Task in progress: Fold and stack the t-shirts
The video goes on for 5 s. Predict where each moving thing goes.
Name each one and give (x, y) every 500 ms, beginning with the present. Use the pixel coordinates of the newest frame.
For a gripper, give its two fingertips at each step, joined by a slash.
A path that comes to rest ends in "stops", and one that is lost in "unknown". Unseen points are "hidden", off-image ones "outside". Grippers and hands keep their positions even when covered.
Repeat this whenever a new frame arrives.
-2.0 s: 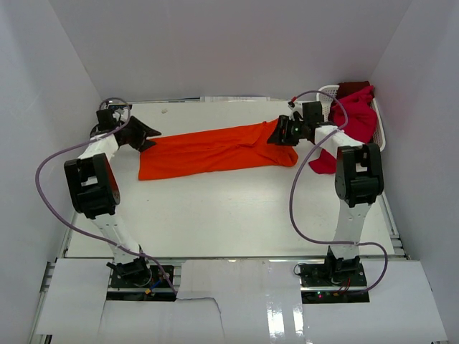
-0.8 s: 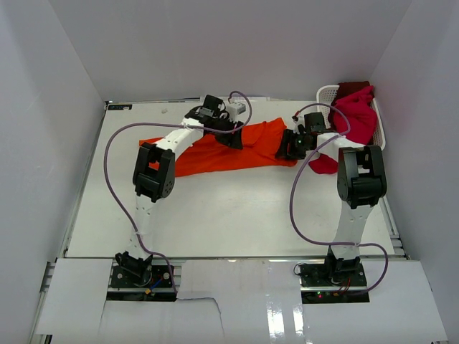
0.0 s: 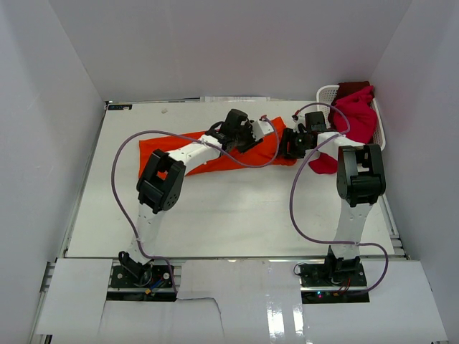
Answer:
robot's left gripper: (248, 138)/(252, 146) (250, 136)/(253, 144) (251, 136)/(254, 147) (253, 138)/(254, 142) (251, 136)/(254, 145) (250, 142)/(252, 147) (251, 141)/(251, 141) (244, 135)/(244, 135) (237, 127)/(240, 130) (224, 125)/(233, 130) (205, 123)/(220, 126)

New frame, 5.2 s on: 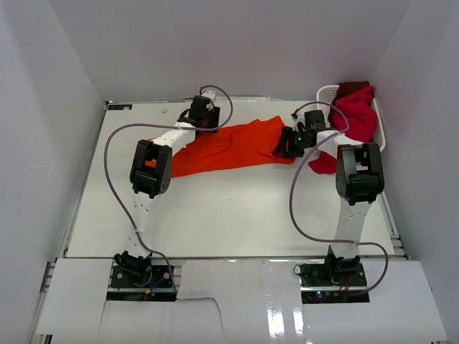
robot's left gripper: (200, 123)/(215, 126) (179, 125)/(197, 127) (153, 165)/(169, 159) (139, 166)/(154, 156) (134, 174)/(147, 162) (137, 183)/(149, 172) (141, 179)/(147, 174) (144, 177)/(144, 177) (142, 173)/(142, 173) (142, 173)/(142, 173) (147, 182)/(147, 182)
robot's right gripper: (274, 154)/(284, 156) (281, 146)/(292, 147) (286, 148)/(297, 148) (286, 159)/(295, 160) (290, 162)/(290, 162) (289, 162)/(289, 162) (289, 162)/(289, 162) (290, 162)/(290, 162) (298, 163)/(298, 163) (301, 163)/(302, 163) (299, 157)/(299, 157)

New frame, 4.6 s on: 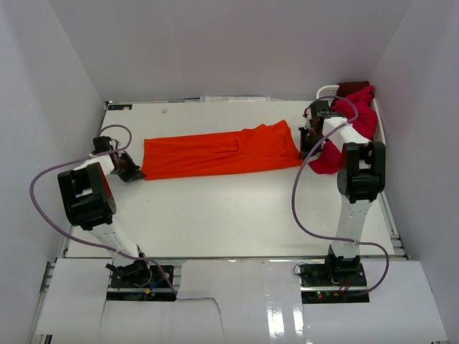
orange t-shirt: (223, 151) (222, 153) (220, 155) (221, 159) (223, 164) (228, 169) (233, 173) (238, 177) (242, 179) stops
robot's left gripper: (144, 175)/(144, 175) (148, 185)/(148, 185) (154, 189)/(154, 189) (175, 212)/(175, 212) (186, 226)/(186, 226) (200, 233)/(200, 233) (223, 245)/(223, 245) (238, 249)/(238, 249) (242, 251)/(242, 251) (243, 251)/(243, 251) (235, 259)/(246, 250)
robot's right gripper: (301, 159)/(301, 159) (298, 154)/(298, 154) (295, 144)/(295, 144) (288, 135)/(288, 135) (282, 128)/(282, 128) (276, 122)/(276, 122) (269, 117)/(269, 117) (268, 109)/(272, 114) (279, 103)/(288, 110) (281, 99)/(290, 106) (280, 113)/(289, 119)

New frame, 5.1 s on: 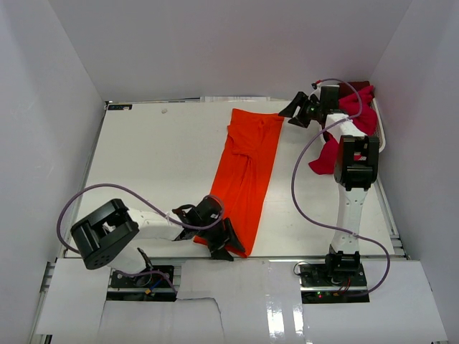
orange t-shirt: (242, 182) (242, 182) (242, 182) (241, 183) (238, 186) (235, 188) (234, 187) (232, 183) stops
robot's left gripper: (234, 259)/(245, 251) (212, 213)/(220, 203) (207, 209)/(217, 202) (206, 212)/(214, 206) (206, 219)/(214, 213) (212, 227)/(220, 221) (214, 227)/(221, 220) (204, 214)/(211, 206) (204, 218)/(210, 210) (202, 216)/(209, 209) (199, 176)/(205, 171)
robot's right gripper: (280, 114)/(289, 121) (279, 123)/(287, 130) (277, 129)/(284, 135) (276, 130)/(279, 133) (270, 129)/(271, 130) (256, 126)/(257, 126) (253, 121)/(253, 121) (252, 115)/(254, 119) (257, 117)/(261, 123) (270, 129)/(282, 132) (253, 171)/(264, 173)

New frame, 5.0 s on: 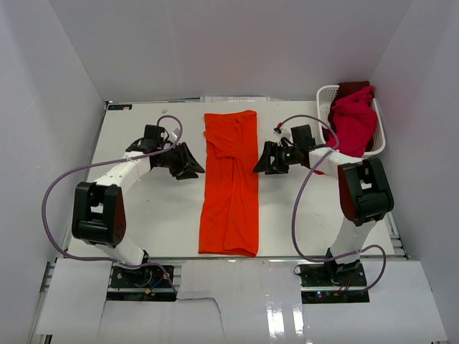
orange t-shirt: (231, 183) (231, 183) (231, 182) (229, 179) (233, 168) stops
robot's left gripper: (199, 176)/(205, 171) (211, 177)/(214, 176) (214, 180)/(217, 179) (216, 174)/(219, 173) (217, 165)/(219, 164) (215, 164)/(219, 162) (196, 149)/(199, 148) (178, 169)/(189, 164) (196, 209)/(208, 204) (194, 229)/(206, 221) (195, 228)/(207, 218)
robot's right gripper: (254, 170)/(265, 172) (244, 182)/(246, 182) (243, 184)/(244, 184) (241, 178)/(242, 179) (246, 167)/(247, 167) (243, 163)/(248, 165) (252, 153)/(266, 150) (260, 183)/(274, 180) (263, 222)/(278, 222) (258, 230)/(270, 233) (258, 228)/(264, 230)

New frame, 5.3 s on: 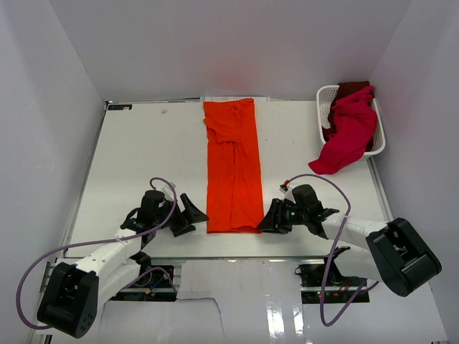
orange t-shirt: (234, 166) (234, 166) (234, 167) (235, 168) (235, 168) (235, 168) (234, 167) (234, 167) (233, 161) (233, 156) (232, 150)
robot's left gripper: (195, 227)/(208, 218) (196, 226)/(208, 217) (201, 225)/(212, 217) (208, 229)/(219, 222) (206, 235)/(216, 228) (213, 235)/(219, 230) (213, 236)/(214, 235) (213, 235)/(213, 235) (212, 228)/(212, 228) (211, 209)/(211, 209) (211, 183)/(211, 183)
robot's right gripper: (257, 227)/(263, 229) (257, 228)/(258, 229) (260, 230)/(260, 230) (260, 229)/(260, 229) (259, 229)/(259, 229) (259, 229)/(259, 229) (260, 228)/(260, 228) (259, 223)/(259, 223) (258, 217)/(258, 217) (256, 206)/(256, 206) (255, 184)/(255, 184)

